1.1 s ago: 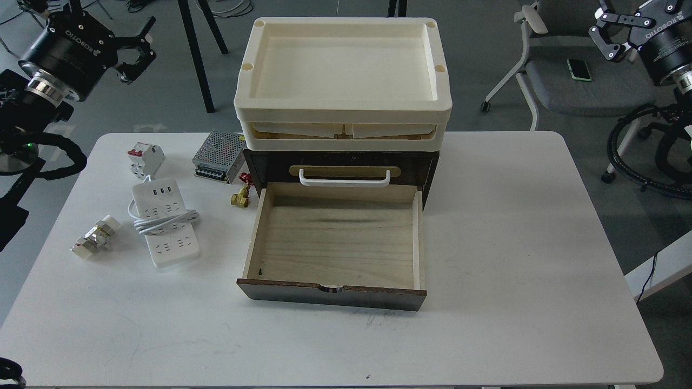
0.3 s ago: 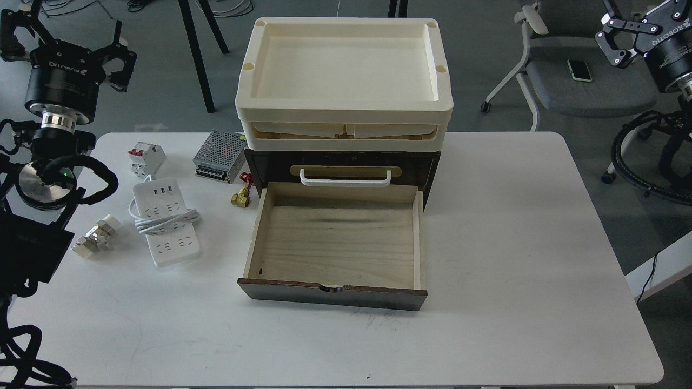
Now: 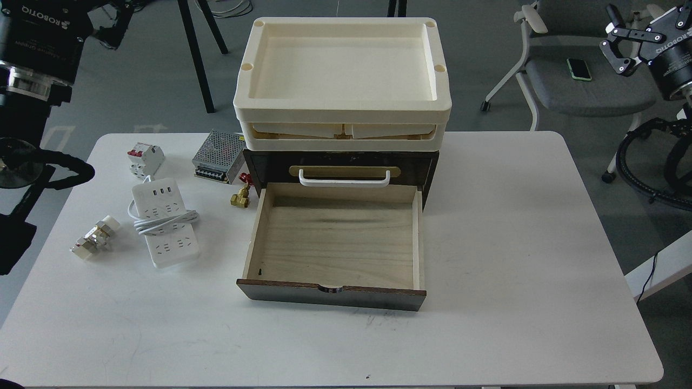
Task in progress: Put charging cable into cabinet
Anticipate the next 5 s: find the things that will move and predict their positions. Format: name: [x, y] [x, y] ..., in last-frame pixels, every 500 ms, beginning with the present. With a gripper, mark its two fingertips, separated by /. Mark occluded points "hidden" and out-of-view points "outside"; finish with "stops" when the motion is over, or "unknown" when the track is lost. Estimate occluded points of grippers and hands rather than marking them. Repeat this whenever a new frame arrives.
white power strip with coiled cable: [165, 221] [165, 221] [165, 221] [165, 221] [165, 221] [164, 220] [177, 216] [219, 215] [290, 222] [312, 227] [328, 227]
robot's left gripper: outside [190, 151]/[160, 144] [185, 226]/[154, 202] [199, 219]/[171, 196] [187, 224]/[171, 210] [166, 218]/[165, 217] [176, 206]/[176, 206] [177, 212]/[177, 212] [303, 216]/[303, 216] [305, 213]/[305, 213] [322, 211]/[322, 211]
robot's right gripper: outside/[617, 6] outside/[654, 15] outside/[664, 23] outside/[666, 23] outside/[663, 31] outside/[662, 36] outside/[661, 42] outside/[663, 43] outside/[669, 44] outside/[667, 51] outside/[666, 54]

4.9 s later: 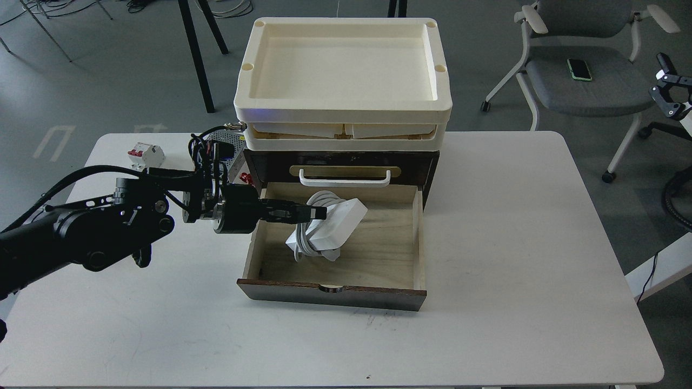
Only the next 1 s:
white power strip with coiled cable: [327, 227] [338, 241] [349, 261]
robot's left gripper: [321, 212]/[321, 212] [346, 228]/[334, 227] [338, 185]/[319, 193]

